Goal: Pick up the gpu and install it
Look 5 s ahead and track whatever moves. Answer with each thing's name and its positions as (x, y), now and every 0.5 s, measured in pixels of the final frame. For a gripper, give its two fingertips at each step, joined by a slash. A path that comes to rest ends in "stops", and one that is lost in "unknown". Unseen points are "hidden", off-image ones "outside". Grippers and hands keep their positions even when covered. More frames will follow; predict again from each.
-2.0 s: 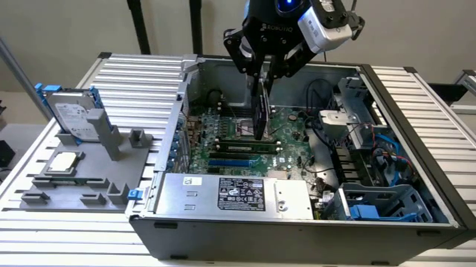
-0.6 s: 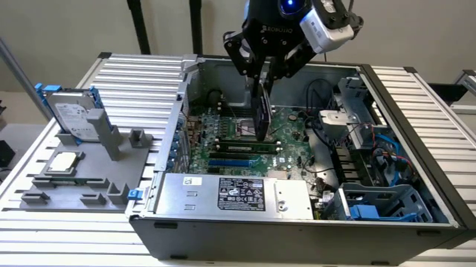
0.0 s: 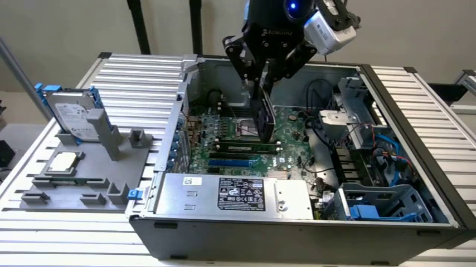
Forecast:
black graphics card: (262, 106) (262, 107) (262, 108) (262, 109) (261, 110) (261, 111) (261, 112) (261, 113) stops
gripper: (259, 97)/(259, 97) (258, 98)/(258, 98) (258, 100)/(258, 100) (259, 101)/(259, 101) (259, 103)/(259, 103) (259, 104)/(259, 104) (259, 106)/(259, 106) (260, 107)/(260, 107) (260, 109)/(260, 109) (261, 111)/(261, 111) (261, 113)/(261, 113)

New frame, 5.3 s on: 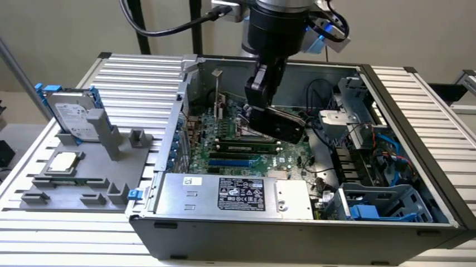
black graphics card: (260, 116) (259, 116) (258, 117) (257, 118) (256, 119) (254, 121) (248, 125) (238, 130) (233, 136) (232, 138) (230, 141)
gripper: (261, 115)/(261, 115) (261, 114)/(261, 114) (259, 113)/(259, 113) (258, 116)/(258, 116) (257, 118)/(257, 118) (256, 122)/(256, 122) (250, 125)/(250, 125) (237, 129)/(237, 129) (235, 135)/(235, 135) (234, 138)/(234, 138) (232, 141)/(232, 141)

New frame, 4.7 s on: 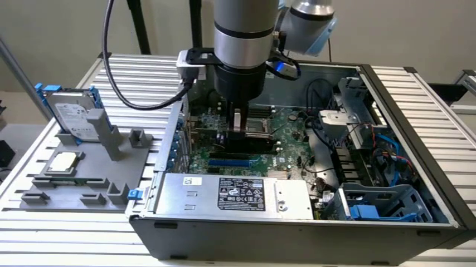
black graphics card: (231, 139) (229, 142) (228, 144) (228, 145) (228, 145) (227, 146) stops
gripper: (233, 140)/(233, 140) (232, 142)/(232, 142) (231, 144)/(231, 144) (231, 145)/(231, 145) (231, 146)/(231, 146) (230, 147)/(230, 147) stops

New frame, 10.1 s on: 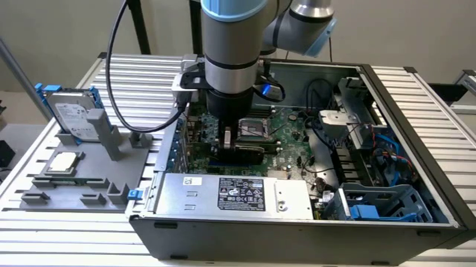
gripper: (226, 152)/(226, 152) (226, 152)/(226, 152) (226, 152)/(226, 152) (226, 152)/(226, 152) (226, 153)/(226, 153) (226, 153)/(226, 153) (226, 153)/(226, 153) (227, 134)/(225, 167) (227, 128)/(225, 161) (226, 141)/(226, 141) (226, 140)/(226, 140)

